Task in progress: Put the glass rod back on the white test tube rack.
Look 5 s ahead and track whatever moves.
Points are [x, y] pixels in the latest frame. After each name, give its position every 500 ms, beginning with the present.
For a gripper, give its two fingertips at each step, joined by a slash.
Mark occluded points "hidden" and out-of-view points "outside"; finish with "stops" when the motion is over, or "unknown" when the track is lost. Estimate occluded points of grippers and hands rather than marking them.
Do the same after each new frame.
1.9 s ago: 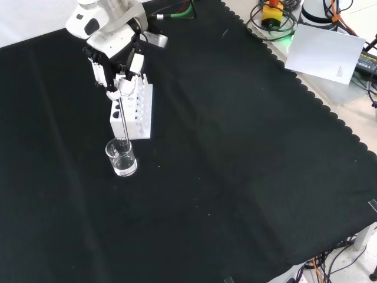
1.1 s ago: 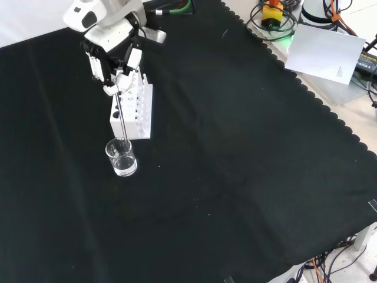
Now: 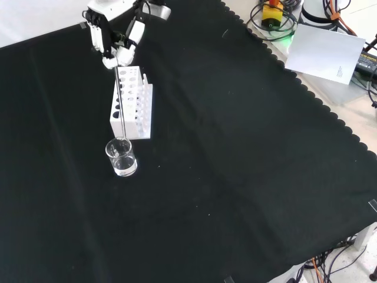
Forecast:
glass rod: [120, 98] [114, 83] [113, 76] [113, 73] [111, 60] [110, 51] [111, 47] [113, 45] [117, 38] [119, 33] [120, 31]
robot gripper: [112, 64]/[120, 61] [107, 49]/[115, 47] [105, 42]/[113, 40] [106, 36]/[114, 35] [105, 25]/[113, 24] [104, 16]/[112, 16] [105, 12]/[113, 12] [106, 10]/[115, 10] [111, 4]/[119, 4] [114, 0]/[122, 0] [115, 0]/[122, 0]

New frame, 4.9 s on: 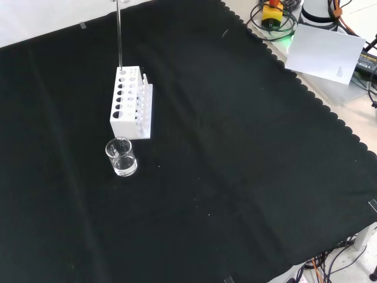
glass rod: [119, 31] [123, 32] [127, 34] [129, 35] [131, 38] [132, 43] [131, 44] [129, 47] stops
robot gripper: [114, 0]/[121, 0] [118, 0]/[125, 0] [122, 0]/[130, 1] [125, 1]/[133, 1] [126, 4]/[134, 4] [127, 10]/[135, 10] [125, 12]/[133, 12] [123, 14]/[131, 14] [120, 17]/[128, 16] [118, 14]/[125, 13] [119, 14]/[127, 14]

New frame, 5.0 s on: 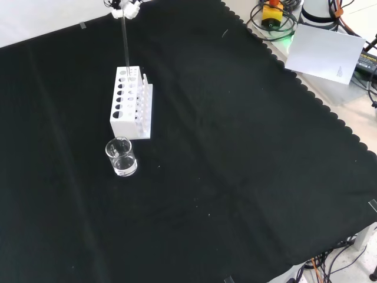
glass rod: [126, 47] [128, 49] [129, 53] [129, 61] [127, 66] [127, 69] [129, 73] [129, 75] stops
robot gripper: [119, 14]/[127, 14] [121, 16]/[129, 16] [122, 21]/[131, 20] [121, 30]/[129, 29] [118, 36]/[126, 34] [118, 39]/[126, 38] [119, 43]/[127, 41] [120, 46]/[128, 44] [120, 48]/[128, 46] stops

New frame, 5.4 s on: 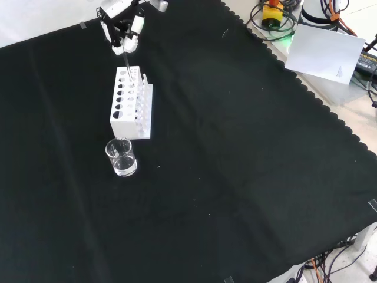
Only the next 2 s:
robot gripper: [120, 51]/[128, 48] [117, 50]/[129, 47] [113, 48]/[130, 46] [110, 45]/[130, 44] [110, 45]/[130, 43]

